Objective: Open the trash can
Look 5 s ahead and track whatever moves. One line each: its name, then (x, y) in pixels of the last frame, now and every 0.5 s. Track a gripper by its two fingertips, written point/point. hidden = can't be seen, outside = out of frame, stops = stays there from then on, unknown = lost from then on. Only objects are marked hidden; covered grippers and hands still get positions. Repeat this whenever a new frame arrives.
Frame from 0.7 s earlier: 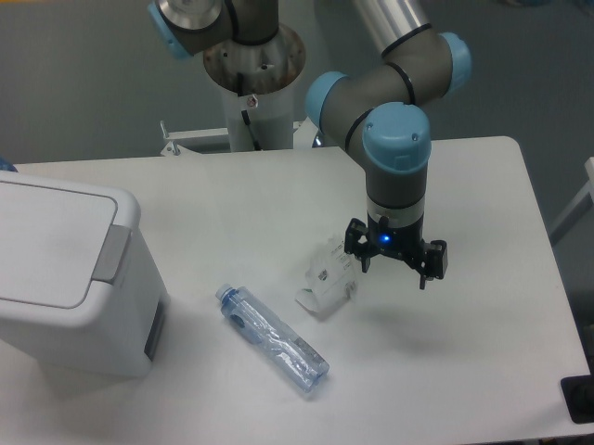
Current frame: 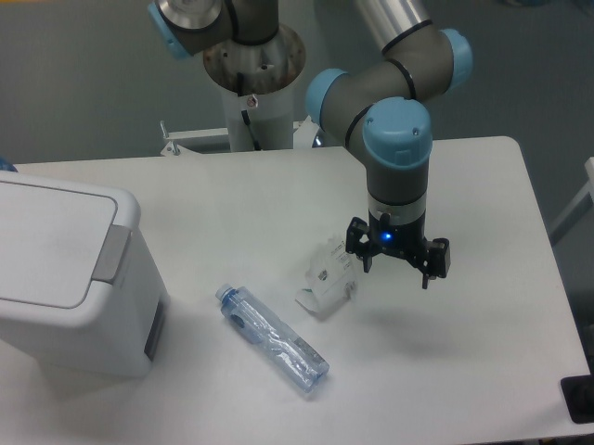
gripper: (424, 284)/(371, 269) (426, 287)/(368, 280) (418, 294)/(358, 289) (385, 295)/(323, 297) (286, 282)/(217, 280) (201, 267)/(128, 256) (184, 272)/(112, 259) (186, 275)/(114, 263) (186, 275)/(115, 263) (186, 276)/(114, 263) (264, 273)/(190, 267)

